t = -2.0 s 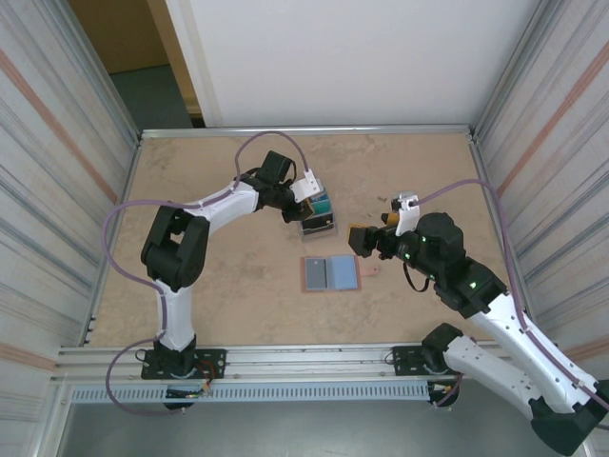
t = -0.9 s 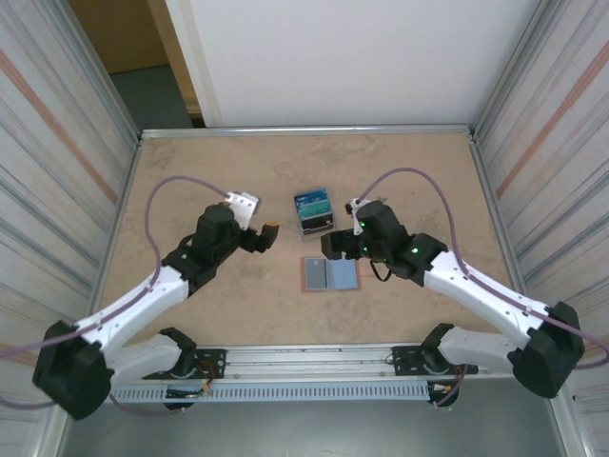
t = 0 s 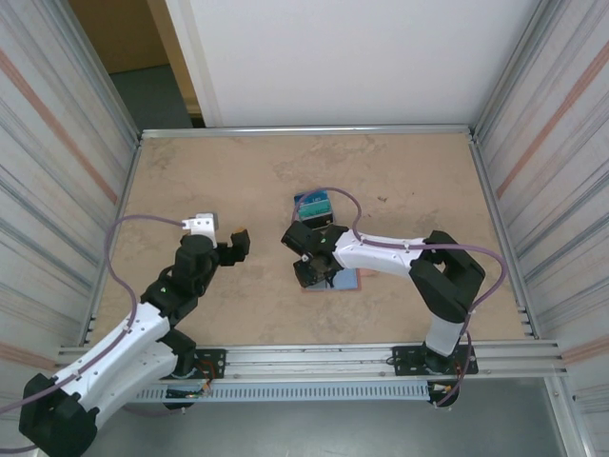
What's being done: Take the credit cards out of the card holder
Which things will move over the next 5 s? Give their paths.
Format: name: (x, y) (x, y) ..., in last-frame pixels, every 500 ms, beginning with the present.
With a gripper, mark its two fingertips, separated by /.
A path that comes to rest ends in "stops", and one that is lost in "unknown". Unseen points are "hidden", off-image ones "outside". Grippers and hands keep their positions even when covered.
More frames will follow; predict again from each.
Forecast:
pink card holder with blue sleeves: (331, 273) (331, 273) (331, 273) (329, 276) (326, 279) (323, 282) (323, 283) (323, 283) (323, 283) (323, 283) (330, 283)
robot's left gripper: (206, 231)/(241, 230) (207, 232)/(241, 230) (208, 234)/(242, 232) (210, 232)/(244, 231) (224, 228)/(259, 232) (234, 224)/(269, 231) (239, 225)/(274, 234) (243, 229)/(277, 239) (260, 244)/(290, 260) (267, 257)/(296, 273) (280, 266)/(308, 282)
robot's right gripper: (305, 275)/(316, 270) (305, 280)/(318, 274) (305, 281)/(318, 275) (313, 276)/(319, 275) (313, 280)/(316, 279) (327, 277)/(333, 275) (339, 271)/(345, 270) (346, 264)/(352, 263) (343, 253)/(350, 253) (327, 264)/(334, 265) (325, 263)/(331, 263)

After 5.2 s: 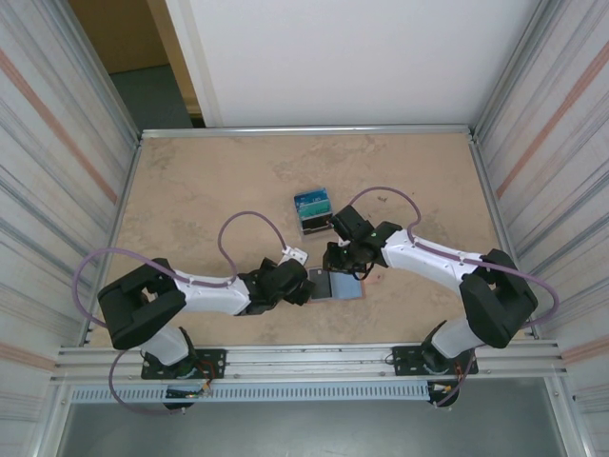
first black credit card: (320, 284) (320, 284) (320, 284) (321, 284) (320, 283) (318, 282) (317, 280) (319, 279) (323, 278) (327, 277) (330, 276)
robot's left gripper: (280, 266)/(309, 282) (274, 261)/(304, 275) (279, 260)/(308, 274) (282, 260)/(311, 275) (281, 260)/(310, 275) (280, 259)/(309, 275) (279, 258)/(308, 274) (280, 258)/(309, 274) (281, 258)/(310, 274) (287, 253)/(315, 272) (297, 253)/(323, 273)
robot's right gripper: (327, 264)/(332, 264) (326, 264)/(331, 265) (326, 271)/(330, 272) (329, 278)/(332, 279) (327, 278)/(331, 279) (326, 276)/(327, 277) (325, 274)/(325, 274) (329, 273)/(329, 273) (338, 272)/(338, 272) stops

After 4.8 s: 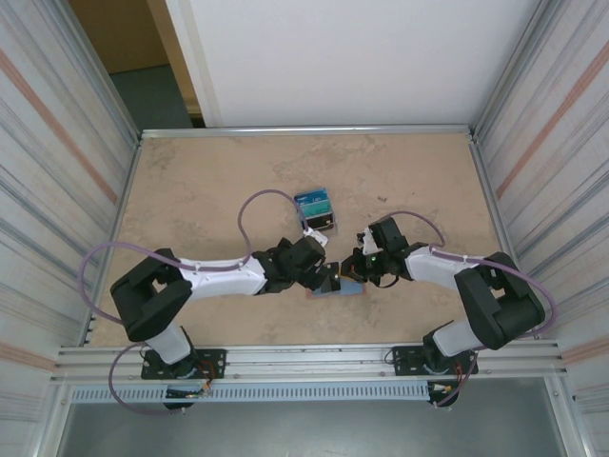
first black credit card: (329, 277) (332, 275) (331, 275) (338, 273) (344, 269) (334, 264) (325, 259) (321, 260) (316, 258) (307, 243) (302, 229)
robot's left gripper: (295, 249)/(322, 268) (297, 254)/(323, 274) (298, 254)/(324, 273) (298, 254)/(325, 273) (297, 252)/(324, 272) (289, 226)/(318, 246) (291, 224)/(307, 245) (307, 247)/(311, 263) (314, 259)/(314, 260) (300, 243)/(301, 244) (295, 229)/(296, 229)
robot's right gripper: (340, 271)/(340, 271) (343, 267)/(343, 267) (336, 269)/(338, 270) (336, 271)/(336, 271) (349, 264)/(350, 264) (347, 252)/(347, 252) (327, 251)/(327, 251) (322, 258)/(322, 257) (319, 258)/(322, 252) (326, 243)/(340, 233) (322, 223)/(333, 219)

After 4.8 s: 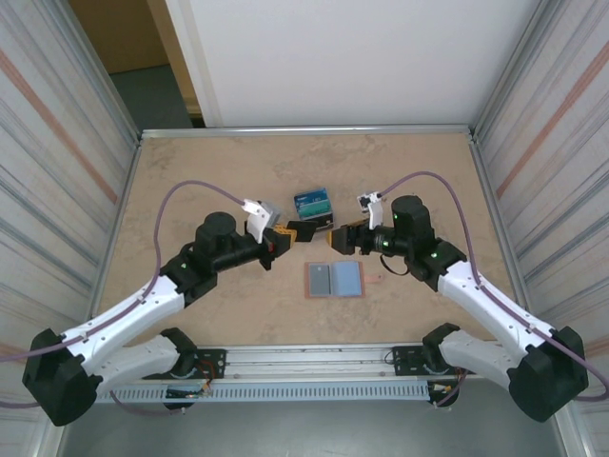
first black credit card: (302, 231) (303, 225) (305, 220) (307, 219) (310, 227) (313, 235) (313, 226) (313, 211) (316, 213) (318, 217) (318, 219)
robot's left gripper: (295, 233)/(296, 233) (296, 225)/(297, 226) (302, 220)/(303, 221) (299, 222)/(306, 228) (288, 209)/(299, 224) (307, 231)/(311, 243) (308, 226)/(308, 227) (307, 209)/(308, 210) (317, 210)/(317, 210) (318, 217)/(318, 217) (319, 217)/(319, 218)
robot's right gripper: (327, 232)/(341, 227) (319, 220)/(329, 216) (313, 223)/(315, 222) (315, 226)/(315, 226) (318, 239)/(318, 238) (317, 246)/(317, 246) (325, 240)/(339, 229) (355, 220)/(384, 215) (380, 218)/(411, 224) stops

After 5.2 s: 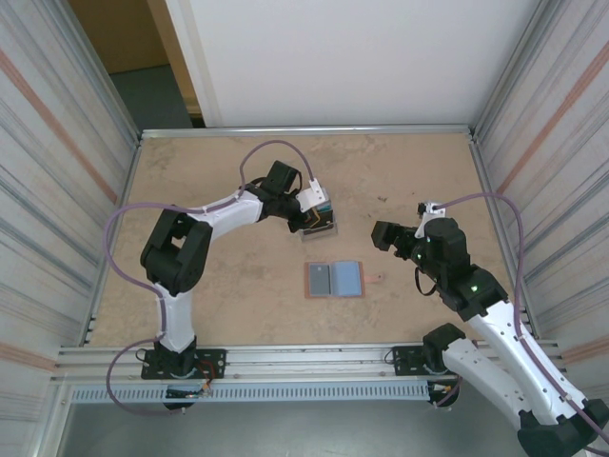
robot's left gripper: (319, 217)/(319, 218) (318, 213)/(320, 220) (308, 207)/(314, 219) (258, 213)/(283, 230) (215, 232)/(249, 233) (209, 238)/(241, 236) (213, 241)/(246, 240) (214, 240)/(246, 239) (223, 234)/(255, 237) (233, 227)/(267, 232) (238, 223)/(273, 231)
robot's right gripper: (380, 221)/(412, 228) (378, 224)/(409, 232) (354, 239)/(388, 244) (312, 243)/(348, 240) (307, 263)/(334, 258) (305, 279)/(324, 274) (310, 284)/(327, 280) (313, 281)/(325, 279) (315, 283)/(320, 282) (313, 283)/(323, 281) (331, 276)/(342, 275)

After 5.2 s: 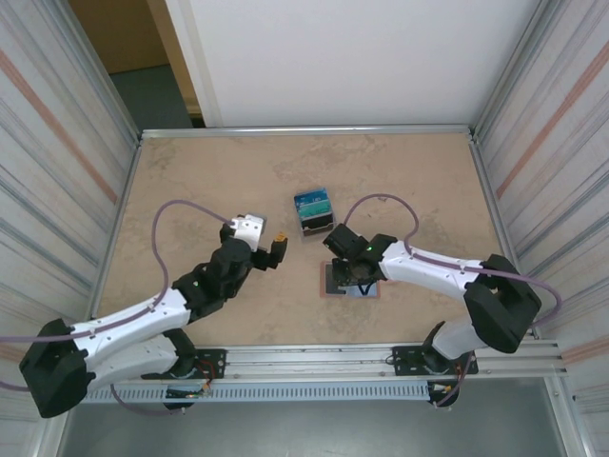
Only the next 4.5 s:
robot's left gripper: (245, 223)/(280, 234) (269, 220)/(301, 239) (306, 236)/(329, 262) (312, 246)/(335, 270) (305, 250)/(329, 273) (297, 246)/(323, 268) (295, 252)/(321, 273) stops
robot's right gripper: (339, 274)/(350, 273) (363, 271)/(374, 273) (371, 260)/(382, 263) (364, 258)/(376, 263) (347, 266)/(354, 269) (336, 273)/(341, 275) (333, 277)/(339, 278) (335, 280)/(340, 281) (333, 278)/(338, 280) (333, 277)/(335, 278)

